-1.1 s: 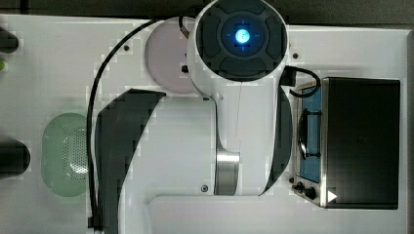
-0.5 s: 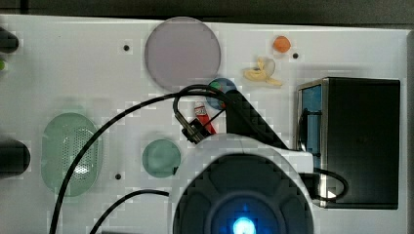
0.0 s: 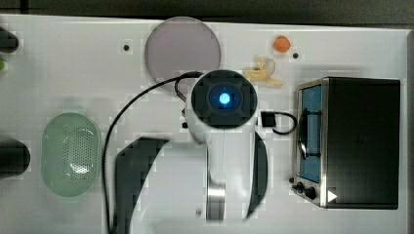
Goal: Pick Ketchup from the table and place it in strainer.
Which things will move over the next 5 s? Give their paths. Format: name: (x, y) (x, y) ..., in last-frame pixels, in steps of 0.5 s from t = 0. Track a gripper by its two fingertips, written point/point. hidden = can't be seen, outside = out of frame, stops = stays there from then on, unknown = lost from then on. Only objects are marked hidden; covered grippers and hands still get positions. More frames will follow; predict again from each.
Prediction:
red ketchup bottle: hidden hidden (206, 128) (205, 129) (205, 128) (206, 125) (205, 125) (176, 132) (132, 137) (87, 142) (67, 144)
gripper: (227, 148)/(198, 123) (228, 140)/(197, 135) (229, 126)/(199, 129) (224, 133)/(197, 136) (217, 146)/(198, 148) (220, 139)/(201, 141) (225, 143)/(202, 146) (192, 142)/(164, 147) (134, 150)/(107, 153) (85, 155)/(60, 156) (70, 165)/(45, 163)

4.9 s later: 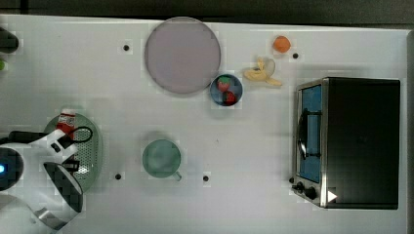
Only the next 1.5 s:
red ketchup bottle: (65, 144) (71, 145) (78, 153) (78, 157)
gripper: (70, 164)/(45, 163) (76, 168)/(50, 166) (79, 159)/(48, 154) (78, 141)/(42, 125)

